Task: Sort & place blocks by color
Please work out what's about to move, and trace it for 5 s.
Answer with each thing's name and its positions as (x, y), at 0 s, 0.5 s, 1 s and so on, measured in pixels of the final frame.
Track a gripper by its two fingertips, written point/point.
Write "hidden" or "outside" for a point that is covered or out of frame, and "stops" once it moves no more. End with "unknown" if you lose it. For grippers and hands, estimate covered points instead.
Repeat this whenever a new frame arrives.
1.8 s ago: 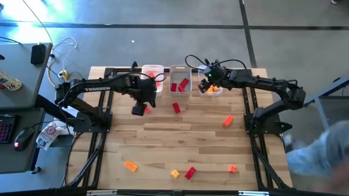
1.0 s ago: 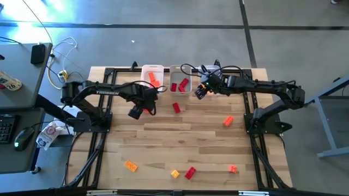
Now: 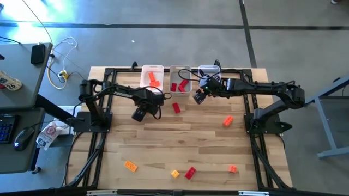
robot's left gripper: (145, 106)/(143, 111) (147, 105)/(146, 107) (151, 93)/(151, 95) (153, 79)/(154, 81) (153, 83)/(153, 85) (153, 83)/(154, 87) (151, 76)/(153, 82) (157, 75)/(159, 81) (161, 83)/(162, 90) (160, 85)/(161, 91) (158, 85)/(159, 92)
robot's right gripper: (196, 91)/(202, 86) (193, 102)/(198, 96) (197, 123)/(201, 116) (208, 133)/(212, 125) (215, 142)/(220, 136) (220, 144)/(226, 138) (221, 138)/(226, 131) (223, 127)/(228, 119) (224, 122)/(224, 113) (227, 123)/(222, 116) (229, 124)/(224, 117)

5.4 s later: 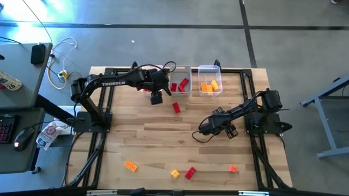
orange brick: hidden hidden hidden hidden hidden (194, 114) (192, 112) (190, 111) (189, 111) (183, 103) hidden
robot's left gripper: (158, 85)/(160, 92) (159, 85)/(160, 92) (159, 85)/(160, 92) (159, 86)/(160, 92) (167, 91)/(167, 98) (181, 101)/(180, 108) (189, 106)/(187, 114) (192, 107)/(191, 116) (192, 109)/(191, 114) (184, 103)/(184, 108) (167, 83)/(168, 87)
robot's right gripper: (231, 125)/(226, 118) (228, 125)/(225, 120) (226, 124)/(225, 120) (210, 121)/(210, 117) (199, 116)/(200, 112) (192, 116)/(193, 112) (190, 114)/(191, 109) (188, 113)/(189, 108) (188, 114)/(189, 108) (187, 117)/(189, 108) (188, 117)/(191, 108)

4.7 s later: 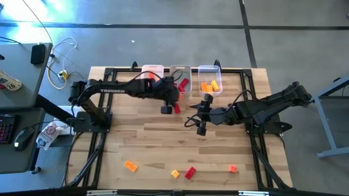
orange brick: (180, 97) hidden hidden (156, 82) (156, 84) (156, 85) stops
robot's left gripper: (178, 95)/(178, 99) (160, 78)/(161, 82) (150, 75)/(152, 78) (150, 79)/(152, 83) (148, 83)/(151, 88) (147, 82)/(151, 87) (150, 81)/(153, 87) (151, 92)/(154, 98) (152, 100)/(154, 107) stops
robot's right gripper: (188, 117)/(190, 108) (188, 119)/(191, 110) (190, 130)/(190, 121) (192, 150)/(190, 141) (194, 160)/(191, 152) (196, 166)/(193, 157) (196, 172)/(191, 163) (195, 177)/(189, 169) (194, 178)/(189, 170) (192, 179)/(188, 171) (189, 174)/(187, 168)

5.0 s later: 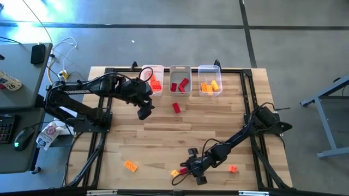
dark red brick: (185, 170) (184, 168) (182, 147) (180, 125) (178, 103) (182, 81) (181, 83) (181, 87) stops
robot's left gripper: (152, 101)/(154, 107) (151, 101)/(153, 108) (151, 101)/(152, 108) (152, 100)/(151, 107) (150, 100)/(150, 108) (149, 100)/(149, 108) (148, 101)/(148, 108) (144, 106)/(144, 113) (140, 119)/(139, 127) (134, 132)/(132, 141) (129, 145)/(126, 153)
robot's right gripper: (189, 174)/(187, 168) (187, 171)/(186, 166) (180, 152)/(181, 148) (174, 116)/(176, 113) (178, 92)/(181, 90) (181, 85)/(184, 83) (182, 87)/(185, 85) (178, 87)/(183, 83) (178, 93)/(183, 88) (178, 102)/(183, 97) (177, 112)/(181, 107)

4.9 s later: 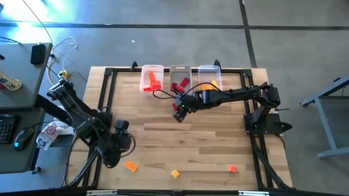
long yellow-orange brick: (130, 166) hidden hidden (130, 166) (131, 165) (131, 164) (132, 165) (137, 163) (147, 154) (158, 149) (167, 150)
robot's left gripper: (129, 142)/(127, 150) (129, 154)/(126, 162) (131, 159)/(128, 167) (131, 161)/(127, 168) (131, 162)/(127, 169) (130, 159)/(127, 166) (132, 161)/(129, 166) (133, 161)/(132, 165) (144, 151)/(144, 155) (156, 145)/(156, 149) (165, 147)/(165, 151)
robot's right gripper: (177, 111)/(182, 106) (176, 117)/(181, 111) (177, 121)/(181, 116) (177, 123)/(181, 117) (177, 123)/(181, 117) (177, 123)/(181, 117) (177, 123)/(181, 117) (177, 132)/(181, 125) (173, 146)/(175, 139) (174, 147)/(175, 138) (177, 155)/(175, 146)

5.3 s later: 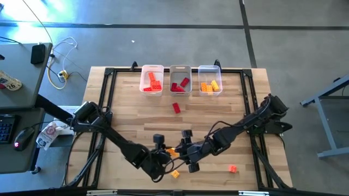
long yellow-orange brick: (172, 152) (176, 152) (178, 152) (180, 152) (182, 151) hidden hidden hidden (208, 83) stops
robot's left gripper: (172, 148)/(172, 152) (177, 150)/(177, 154) (181, 150)/(182, 155) (183, 148)/(184, 153) (184, 147)/(185, 155) (179, 139)/(180, 148) (165, 125)/(167, 134) (154, 111)/(156, 119) (151, 104)/(155, 111) stops
robot's right gripper: (178, 158)/(177, 149) (181, 158)/(180, 149) (183, 156)/(182, 147) (183, 154)/(183, 149) (186, 152)/(186, 147) (192, 138)/(193, 134) (191, 116)/(193, 113) (196, 95)/(199, 92) (206, 81)/(209, 79) (207, 76)/(212, 74) (208, 77)/(214, 74)

